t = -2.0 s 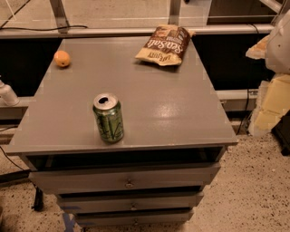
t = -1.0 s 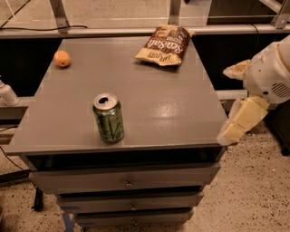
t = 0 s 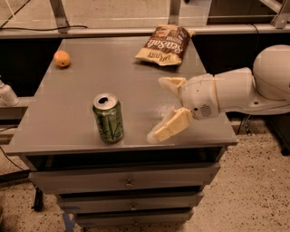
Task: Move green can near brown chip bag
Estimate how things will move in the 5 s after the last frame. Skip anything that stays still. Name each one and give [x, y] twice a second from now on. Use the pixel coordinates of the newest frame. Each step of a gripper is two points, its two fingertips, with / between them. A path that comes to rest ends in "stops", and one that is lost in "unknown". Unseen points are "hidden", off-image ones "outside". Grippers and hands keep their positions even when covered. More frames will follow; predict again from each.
green can: [109, 118] [109, 118] [109, 118] [109, 118] [108, 117] [115, 109] [122, 101] [147, 80] [153, 73] [167, 62] [188, 46]
robot gripper: [150, 140]/[160, 81] [144, 139]/[156, 80] [126, 140]/[142, 80] [105, 142]/[122, 85] [90, 139]/[107, 91] [98, 126]/[111, 90] [106, 112]/[114, 88] [131, 90]/[138, 69] [137, 85]/[145, 63] [151, 73]/[159, 51] [171, 55]/[180, 37]

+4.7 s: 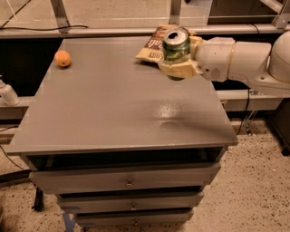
green can: [176, 54] [194, 41] [203, 36] [208, 36] [207, 42] [203, 48] [197, 49] [194, 50] stops
robot gripper: [160, 66]/[168, 44] [177, 50]/[185, 33] [186, 42]/[194, 29] [192, 41]/[200, 29] [192, 47]/[200, 35] [189, 51]/[196, 40] [184, 52]/[192, 42] [182, 52]/[189, 43] [181, 53]/[190, 42] [177, 56]/[190, 41] [172, 61]/[192, 36]

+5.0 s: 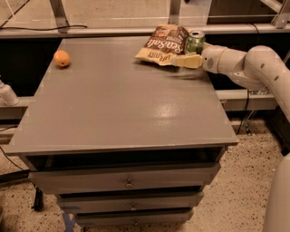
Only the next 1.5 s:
robot gripper: [172, 61]/[192, 36] [179, 64]/[203, 35] [193, 68]/[218, 29] [219, 79]/[252, 24]

